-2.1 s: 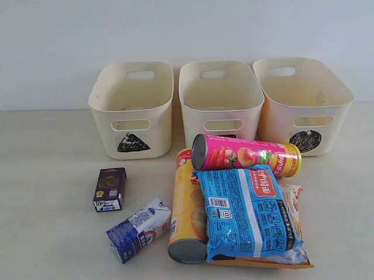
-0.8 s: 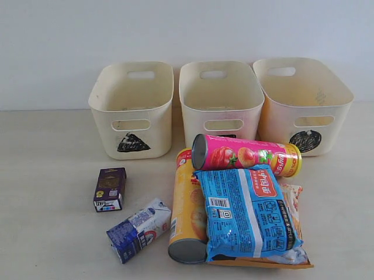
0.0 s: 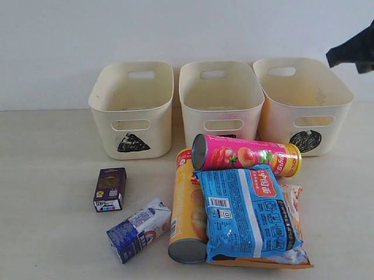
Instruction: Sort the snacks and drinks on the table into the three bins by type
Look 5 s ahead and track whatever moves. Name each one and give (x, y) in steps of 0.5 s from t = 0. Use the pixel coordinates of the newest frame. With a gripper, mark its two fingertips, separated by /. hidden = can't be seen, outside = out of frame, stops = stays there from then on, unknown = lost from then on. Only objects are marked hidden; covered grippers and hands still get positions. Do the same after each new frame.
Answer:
blue noodle packet: (248, 212) (248, 212) (248, 212) (248, 212) (243, 215) (241, 209) (245, 180) (263, 127) (296, 65) (313, 42) (306, 77)
orange noodle packet: (258, 225) (258, 225) (258, 225) (258, 225) (251, 226) (248, 227) stops
blue and white milk carton: (139, 230) (139, 230) (139, 230) (139, 230) (135, 229) (133, 230) stops
pink chip can: (246, 156) (246, 156) (246, 156) (246, 156) (246, 156) (252, 159) (262, 163) stops
robot's right gripper: (359, 73)/(359, 73) (311, 124)/(311, 124) (278, 169)/(304, 164) (245, 206)/(276, 208) (224, 203)/(251, 210) (228, 207)/(236, 209) (239, 172)/(246, 172) (255, 125)/(263, 122) (302, 25)/(317, 19) (316, 49)/(330, 47) (300, 63)/(334, 63)

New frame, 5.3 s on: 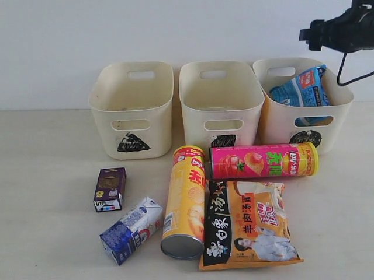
robot's right gripper: (308, 38)/(343, 38) (334, 44)/(335, 44) (342, 71)/(343, 71) (362, 104)/(362, 104) outside outside (317, 207)/(321, 207) (273, 196)/(299, 209) (263, 204)/(287, 224) (251, 204)/(273, 223) (246, 212)/(266, 224)

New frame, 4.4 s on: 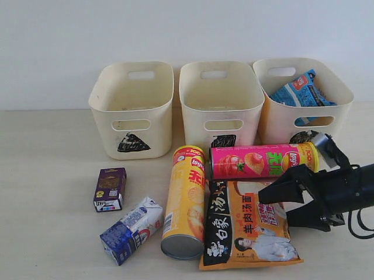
orange noodle packet: (248, 225) (242, 225) (251, 221) (262, 197) (273, 147) (334, 53) (339, 51) (319, 76) (296, 92) (291, 92) (291, 92)
yellow chip can: (185, 202) (181, 201) (182, 201) (185, 201) (191, 201) (195, 201) stops
robot's right gripper: (257, 202)/(278, 222) (244, 208)/(266, 224) (255, 218)/(266, 223) (271, 177)/(278, 179) (279, 131)/(286, 133) (347, 31)/(349, 32) (357, 44)/(359, 44) (326, 64)/(328, 64) (303, 62)/(336, 68) (309, 54)/(309, 54) outside

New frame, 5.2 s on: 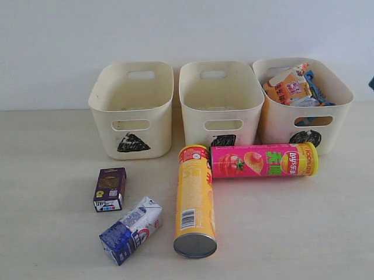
robot's left gripper: outside outside outside outside outside outside outside outside (71, 150)/(72, 151) (113, 214)/(122, 229) (126, 222)/(148, 249)

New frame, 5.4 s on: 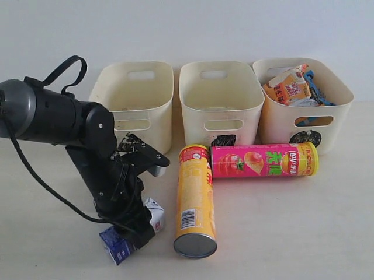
blue and white milk carton: (133, 231) (156, 172) (179, 114) (203, 55) (199, 120) (198, 121) stops
robot's left gripper: (131, 227)/(145, 244) (144, 163)/(160, 177) (169, 59)/(192, 63) (197, 56)/(218, 59) (198, 62)/(232, 68) (217, 69)/(219, 69) (184, 73)/(186, 73) (158, 75)/(160, 75) (67, 127)/(72, 129) (77, 155)/(125, 162) (81, 174)/(125, 175)

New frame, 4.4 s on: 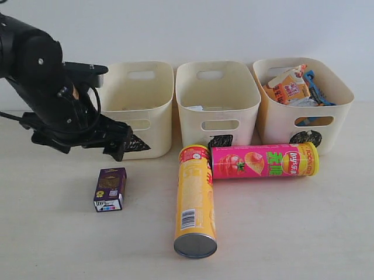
purple drink carton: (110, 190) (110, 190) (102, 183) (100, 171) (130, 130) (175, 71) (205, 54) (220, 69) (221, 117) (223, 131) (223, 132)
robot's left gripper: (73, 150)/(121, 157) (77, 171)/(121, 173) (90, 183)/(124, 185) (89, 162)/(111, 165) (128, 126)/(148, 126) (177, 34)/(193, 29) (199, 48)/(213, 51) (216, 60)/(229, 69) (210, 56)/(233, 73) (219, 48)/(224, 51) (207, 53)/(209, 54)

